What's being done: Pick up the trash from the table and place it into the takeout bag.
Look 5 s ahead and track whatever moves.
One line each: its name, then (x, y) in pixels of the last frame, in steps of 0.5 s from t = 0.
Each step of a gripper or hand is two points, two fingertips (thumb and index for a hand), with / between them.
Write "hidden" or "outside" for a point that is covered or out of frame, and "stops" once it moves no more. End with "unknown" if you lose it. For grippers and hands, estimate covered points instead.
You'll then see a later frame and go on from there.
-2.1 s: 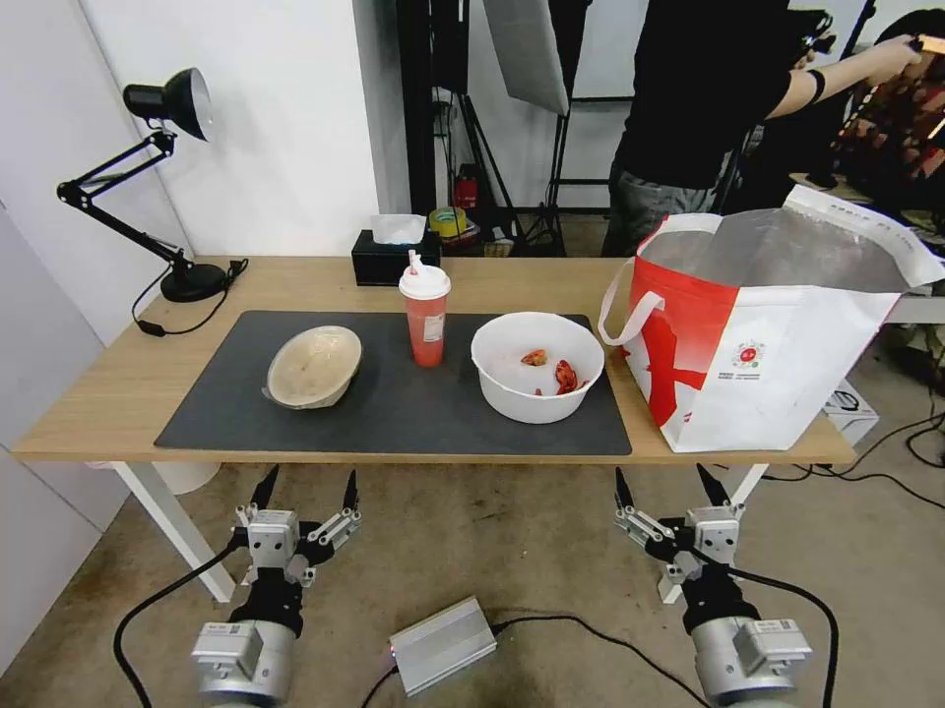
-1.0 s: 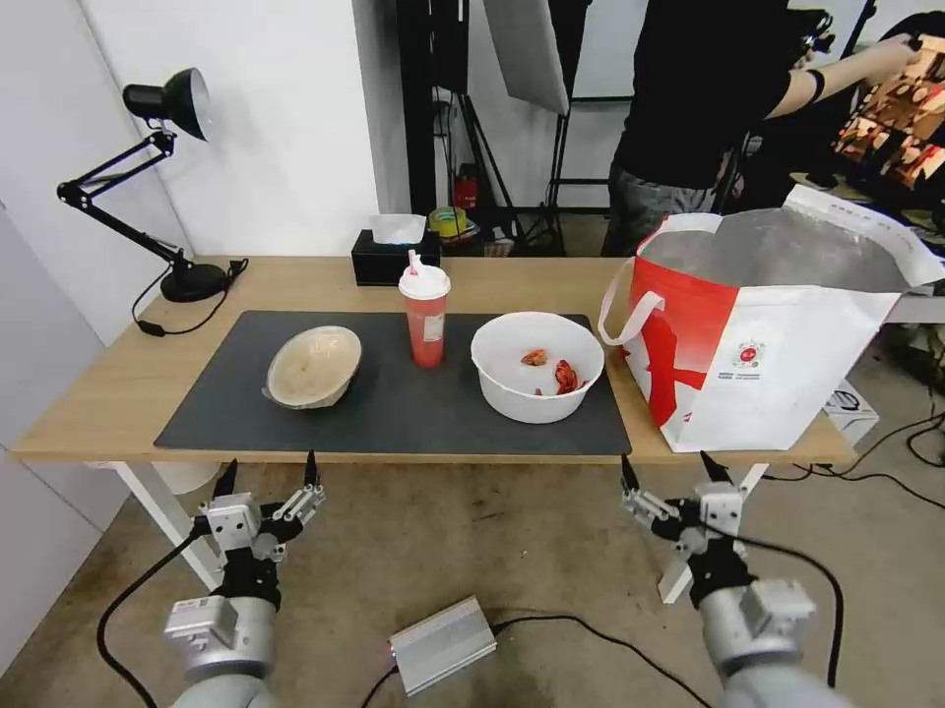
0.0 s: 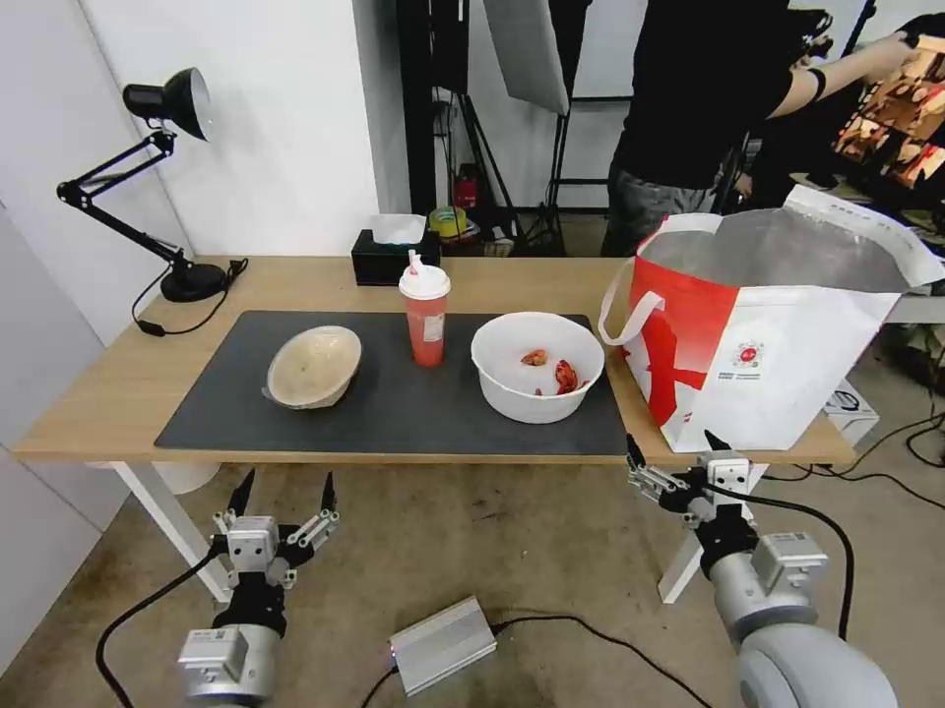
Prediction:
person's right hand: (902, 37)/(918, 52) (900, 22)/(917, 34) (902, 10)/(920, 17) (904, 6)/(921, 10) outside outside outside outside outside outside outside
robot's right gripper: (707, 434)/(630, 438) (662, 400)/(587, 413) (636, 342)/(565, 377) (610, 318)/(546, 368) (567, 316)/(516, 372) (566, 347)/(523, 397) (577, 349)/(537, 393) (566, 347)/(527, 389) (542, 349)/(504, 392) (535, 355)/(498, 395) (528, 358)/(491, 397)

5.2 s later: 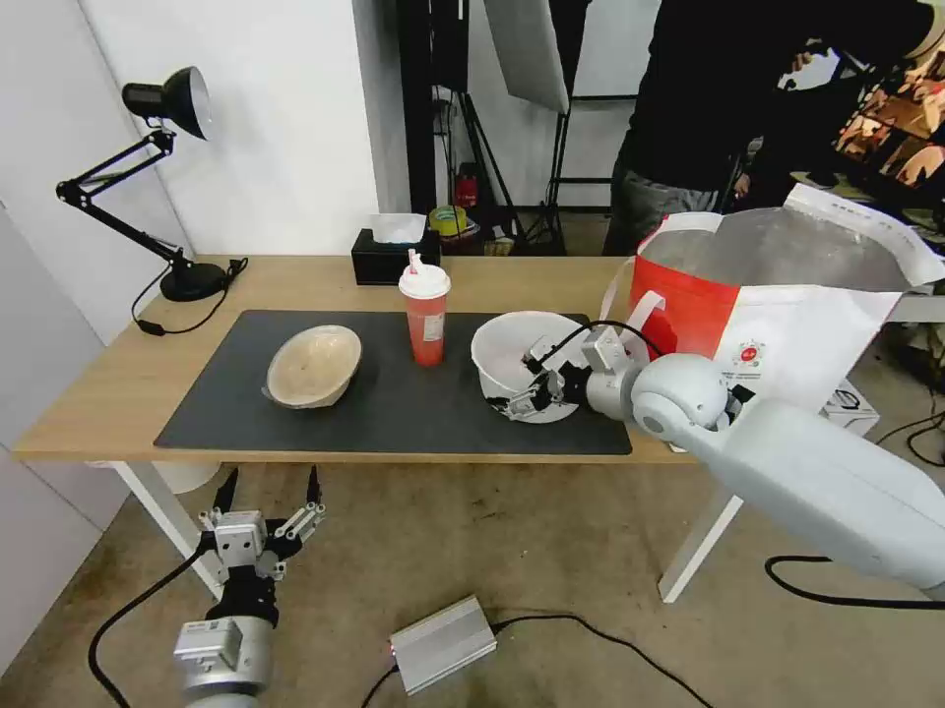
white plastic bowl: (537, 366) (537, 366) (537, 363) (538, 361) (539, 359) (541, 357) (548, 353) (557, 346) (551, 344) (547, 346) (551, 353)
robot's right gripper: (527, 362)/(490, 400) (522, 370)/(485, 409) (522, 373)/(484, 410) (537, 372)/(499, 409) (534, 368)/(496, 405) (533, 373)/(498, 405) (526, 378)/(497, 404) (519, 391)/(506, 403) (513, 396)/(512, 397) (509, 394)/(509, 394) (505, 387)/(505, 387)

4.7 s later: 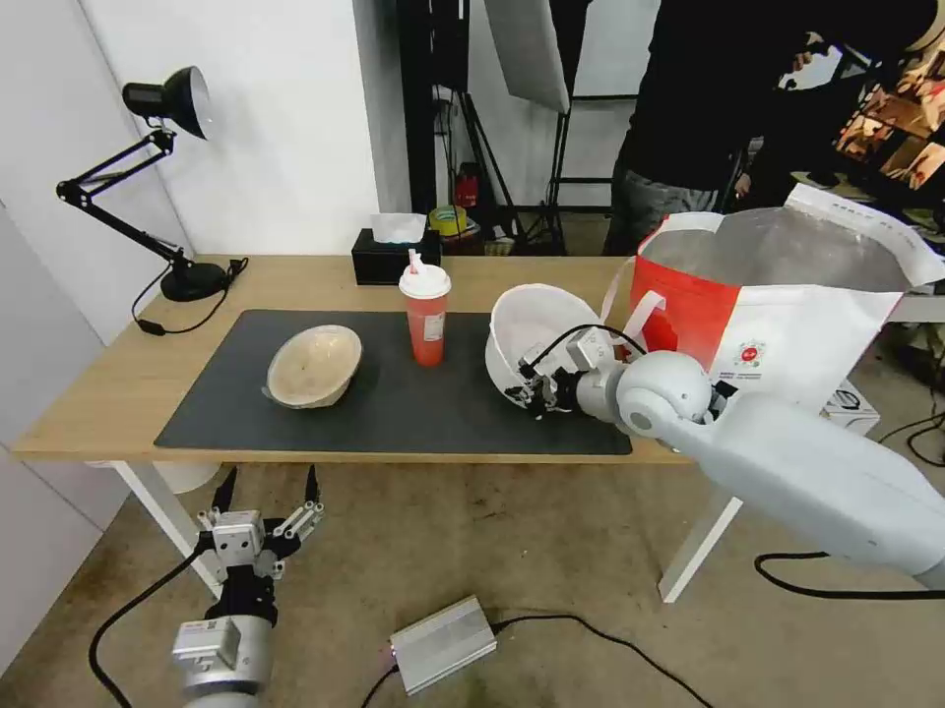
white plastic bowl: (548, 348) (543, 348) (527, 338) (517, 330) (487, 305) (478, 278) (503, 248) (529, 217) (574, 187) (636, 161) (689, 156)
robot's right gripper: (508, 392)/(508, 393) (501, 384)/(501, 384) (485, 383)/(485, 383) (474, 373)/(473, 374) (445, 360)/(445, 361) (420, 338)/(420, 338) (422, 322)/(421, 322) (470, 281)/(470, 281) (536, 255)/(536, 256) (586, 226)/(586, 226) (637, 219)/(637, 219)

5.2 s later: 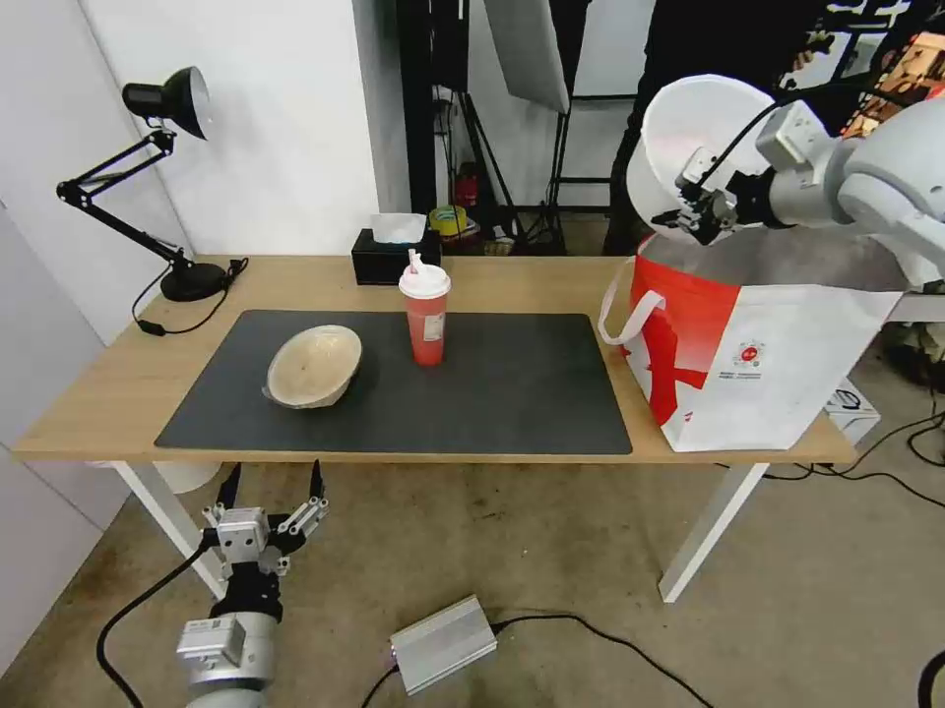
white plastic bowl: (707, 159) (738, 177) (762, 199) (775, 219) (767, 225) hidden hidden hidden hidden hidden hidden
robot's right gripper: (654, 220)/(654, 220) (685, 235)/(685, 235) (707, 254)/(707, 254) (722, 273)/(722, 273) (713, 280)/(713, 280) (702, 280)/(701, 281) (709, 257)/(688, 287) (722, 242)/(696, 279) (719, 195)/(686, 233) (708, 118)/(635, 165) (727, 112)/(640, 146)

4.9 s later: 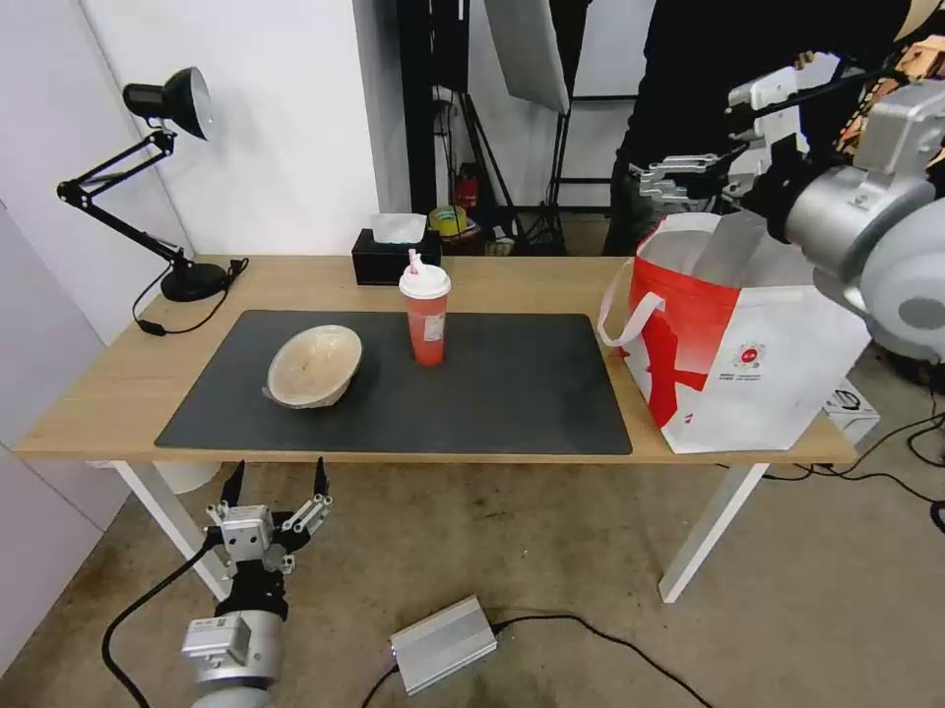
red and white takeout bag: (758, 316) (748, 316) (739, 317) (738, 321) (748, 325) (758, 326) stops
person's right hand: outside outside outside (926, 11)/(942, 24) outside outside outside outside (894, 7)/(912, 14) (893, 19)/(912, 30) (891, 30)/(909, 43)
robot's right gripper: (706, 115)/(624, 151) (724, 196)/(643, 223) (676, 301)/(605, 323) (661, 332)/(588, 352) (671, 298)/(594, 320) (702, 244)/(618, 269) (690, 225)/(601, 254) (629, 292)/(547, 322) (597, 352)/(524, 386) (636, 385)/(561, 410) (682, 423)/(601, 425)

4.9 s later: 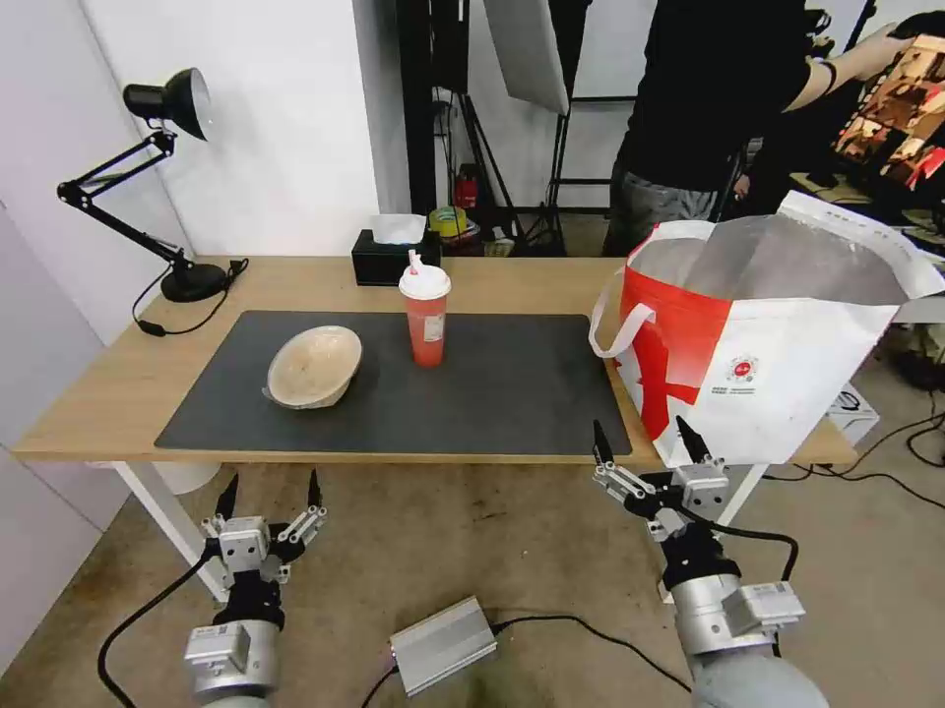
person's right hand: (892, 28)/(910, 41) (889, 35)/(907, 50) (889, 41)/(905, 56) (884, 47)/(898, 62) (880, 46)/(895, 60) (881, 35)/(897, 49) (884, 25)/(900, 40) (889, 19)/(906, 34) (897, 16)/(914, 30) (905, 15)/(923, 28) (908, 16)/(925, 30)
robot's right gripper: (677, 418)/(597, 424) (697, 436)/(614, 434) (721, 443)/(637, 443) (708, 465)/(625, 466) (703, 475)/(621, 475) (689, 459)/(608, 461) (624, 430)/(548, 444) (584, 394)/(514, 415) (541, 348)/(478, 372) (496, 339)/(438, 361) (478, 336)/(421, 355)

